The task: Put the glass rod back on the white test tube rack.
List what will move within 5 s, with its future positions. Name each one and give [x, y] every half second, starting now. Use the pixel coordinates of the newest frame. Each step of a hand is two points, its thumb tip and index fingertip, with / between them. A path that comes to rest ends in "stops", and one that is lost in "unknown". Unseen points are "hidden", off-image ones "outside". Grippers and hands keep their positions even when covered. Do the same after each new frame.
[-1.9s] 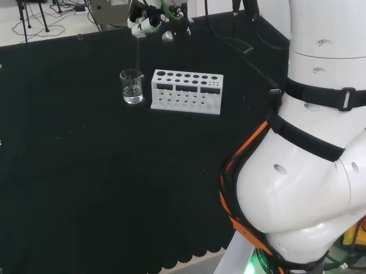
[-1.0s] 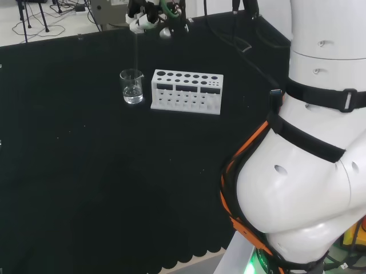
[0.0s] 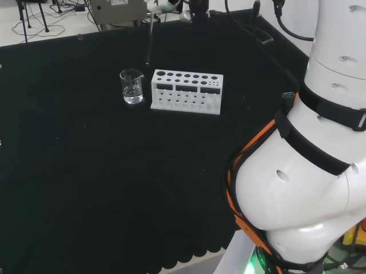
glass rod: [150, 37] [169, 32] [187, 27] [200, 24] [205, 24] [209, 25] [205, 33] [206, 34] [202, 38] stops
five-fingered robot hand: [153, 10]/[149, 3] [172, 6]/[168, 2] [192, 2]/[187, 1] [205, 0]/[200, 0] [210, 0]/[205, 0] [214, 1]/[209, 0] [209, 7]/[205, 1] [210, 9]/[206, 2] [207, 12]/[204, 5] [201, 13]/[198, 6] [204, 14]/[200, 7]

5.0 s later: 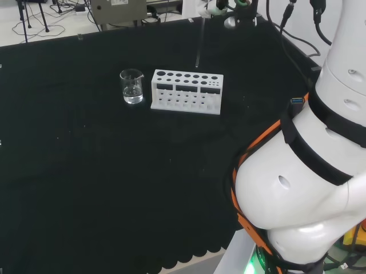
glass rod: [201, 40] [203, 41] [200, 42] [198, 45] [198, 48] [199, 50] [199, 51] [198, 55] [197, 60] [196, 63] [196, 66]
five-fingered robot hand: [204, 14]/[200, 7] [205, 15]/[202, 8] [203, 17]/[199, 10] [200, 19]/[196, 13] [201, 23]/[197, 17] [201, 25]/[198, 19] [202, 26]/[198, 20] [201, 30]/[196, 23] [199, 35]/[194, 27] [197, 38]/[192, 30] [196, 41]/[191, 33]

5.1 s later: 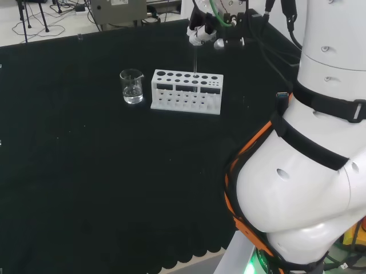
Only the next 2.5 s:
robot's hand: [188, 35] [187, 39] stops

